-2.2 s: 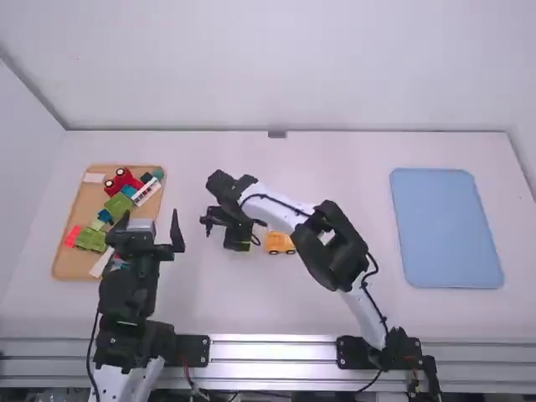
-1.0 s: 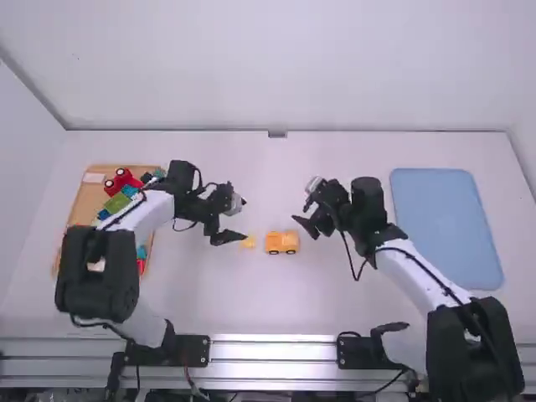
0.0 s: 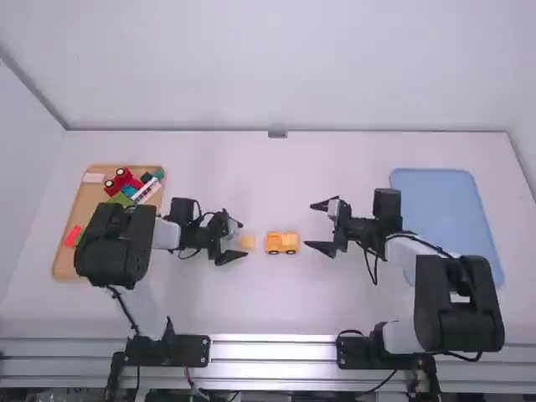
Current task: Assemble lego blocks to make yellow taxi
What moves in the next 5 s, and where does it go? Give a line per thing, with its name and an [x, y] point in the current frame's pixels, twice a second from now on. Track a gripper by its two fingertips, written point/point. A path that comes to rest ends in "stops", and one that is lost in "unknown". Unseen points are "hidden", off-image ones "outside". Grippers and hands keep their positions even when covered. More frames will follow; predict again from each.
small yellow lego brick: [247, 241] [247, 241] [250, 239] [259, 234] [265, 238] [270, 237] [271, 237] stops
robot's left gripper: [244, 227]/[247, 254] [247, 236]/[248, 250] [252, 236]/[252, 245] [259, 230]/[260, 240] [267, 235]/[267, 245] [269, 236]/[269, 245] [271, 233]/[271, 243] [273, 236]/[273, 245] [275, 237]/[275, 246] [274, 229]/[275, 252] [273, 231]/[274, 246]
robot's right gripper: [304, 241]/[310, 207] [302, 240]/[308, 206] [301, 240]/[308, 207] [294, 254]/[300, 221] [289, 253]/[292, 222] [286, 258]/[284, 228] [281, 252]/[279, 235] stops

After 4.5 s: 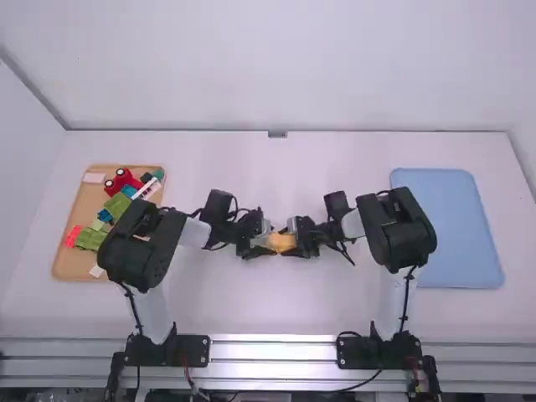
robot's left gripper: [274, 229]/[275, 252] [273, 231]/[274, 246] [274, 233]/[275, 243] [274, 218]/[275, 246] [277, 234]/[277, 234] [278, 240]/[278, 240] [279, 239]/[279, 239] [275, 198]/[280, 222] [228, 165]/[256, 188] [155, 169]/[195, 165] [80, 192]/[117, 168]
robot's right gripper: [281, 252]/[279, 234] [281, 252]/[279, 234] [281, 251]/[280, 233] [281, 251]/[280, 233] [281, 251]/[280, 233] [281, 251]/[280, 233] [282, 250]/[281, 233] [282, 251]/[280, 233] [287, 254]/[289, 225] [299, 235]/[308, 202] [292, 234]/[300, 200]

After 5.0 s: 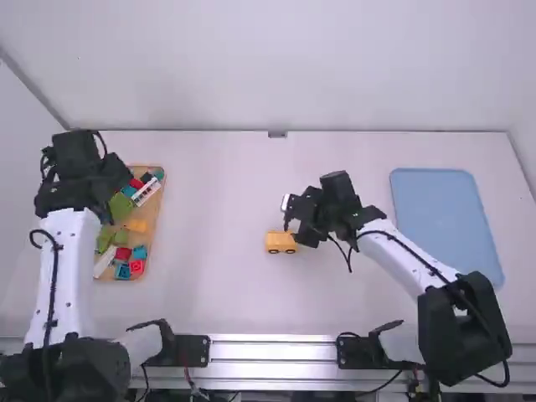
orange-yellow lego roof brick: [137, 225] [137, 225] [137, 225] [137, 225] [137, 225] hidden hidden hidden hidden [198, 207] [222, 221]
robot's left gripper: [80, 192]/[117, 168] [86, 184]/[117, 155] [105, 195]/[131, 167] [97, 223]/[117, 195] [125, 226]/[143, 202] [132, 234]/[146, 215] [136, 234]/[146, 221] [138, 225]/[144, 219] [137, 220]/[145, 213] [187, 202]/[196, 203] [227, 221]/[228, 229]

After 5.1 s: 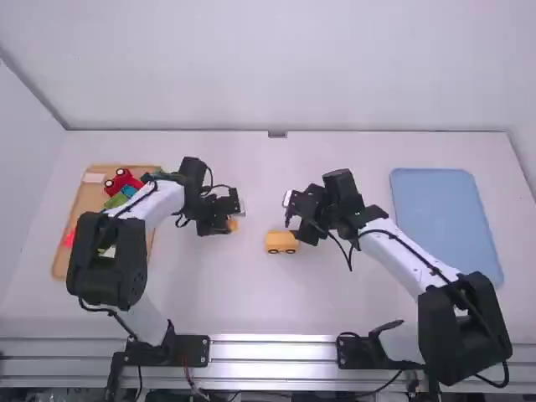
orange-yellow lego roof brick: [229, 224] [240, 244] [240, 243] [240, 243] [239, 244] [239, 243] [239, 239] [239, 235] [246, 231] [256, 228] [265, 231]
robot's left gripper: [228, 222]/[230, 231] [240, 239]/[240, 248] [240, 231]/[240, 254] [245, 225]/[245, 252] [240, 224]/[242, 255] [232, 227]/[237, 257] [238, 238]/[239, 249] [239, 239]/[240, 247] [241, 222]/[242, 231] [254, 225]/[255, 235] [264, 229]/[265, 238]
robot's right gripper: [291, 230]/[301, 197] [291, 231]/[300, 197] [292, 233]/[301, 200] [291, 233]/[301, 199] [292, 232]/[302, 199] [289, 234]/[298, 201] [285, 236]/[294, 202] [286, 239]/[293, 205] [290, 244]/[298, 211] [282, 250]/[283, 220] [278, 252]/[279, 234]

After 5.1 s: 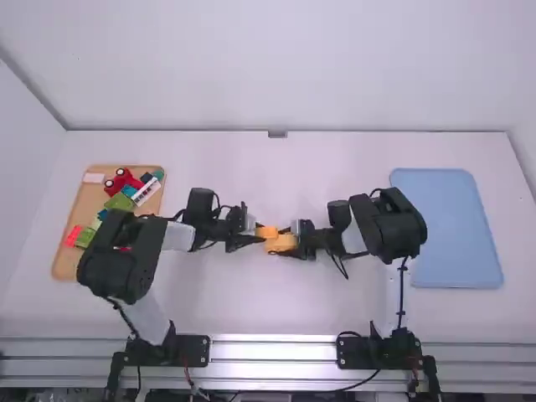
yellow lego car base with wheels: [282, 243] [283, 243] [283, 243] [285, 243] [284, 243] [285, 244] [286, 243] [285, 243] [283, 237] [309, 217] [403, 204]
small yellow lego brick: [274, 240] [275, 240] hidden hidden hidden hidden hidden hidden [275, 235] [302, 213] [397, 199]
orange-yellow lego roof brick: [266, 232] [274, 234] [279, 238] [282, 237] [281, 238] [282, 239] [283, 238] [282, 237] [282, 231] [309, 210] [402, 198]
robot's left gripper: [265, 229]/[265, 238] [272, 230]/[272, 238] [277, 234]/[277, 243] [281, 233]/[281, 242] [280, 237]/[280, 245] [280, 238]/[280, 247] [282, 234]/[283, 244] [281, 234]/[282, 244] [261, 213]/[267, 243] [213, 184]/[231, 206] [192, 181]/[219, 195]
robot's right gripper: [279, 250]/[279, 235] [278, 251]/[278, 234] [278, 251]/[278, 234] [279, 251]/[279, 233] [278, 252]/[278, 234] [278, 252]/[279, 234] [280, 251]/[280, 233] [278, 250]/[279, 233] [278, 249]/[278, 232] [296, 216]/[305, 203] [392, 195]/[412, 193]

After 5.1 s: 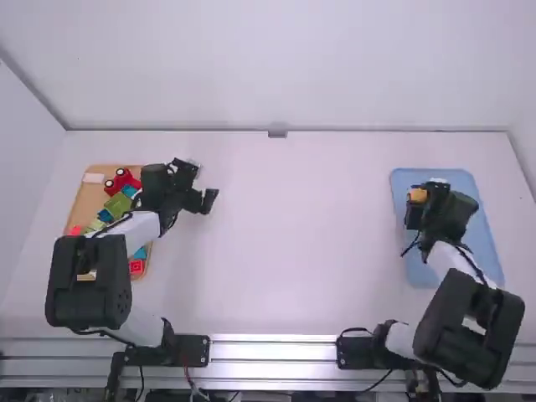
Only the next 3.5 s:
yellow lego car base with wheels: [422, 201] [435, 232] [431, 238] stops
small yellow lego brick: [416, 196] [436, 223] [434, 230] stops
orange-yellow lego roof brick: [421, 195] [440, 228] [438, 236] stops
robot's left gripper: [191, 180]/[218, 191] [185, 190]/[214, 193] [189, 171]/[220, 180] [171, 143]/[207, 157] [149, 153]/[180, 156] [154, 189]/[169, 189] [167, 217]/[169, 217] [173, 229]/[173, 229]
robot's right gripper: [410, 202]/[431, 204] [422, 226]/[446, 235] [421, 211]/[458, 223] [393, 179]/[435, 183] [381, 184]/[411, 185] [386, 208]/[401, 208] [384, 228]/[387, 228] [385, 230]/[385, 230]

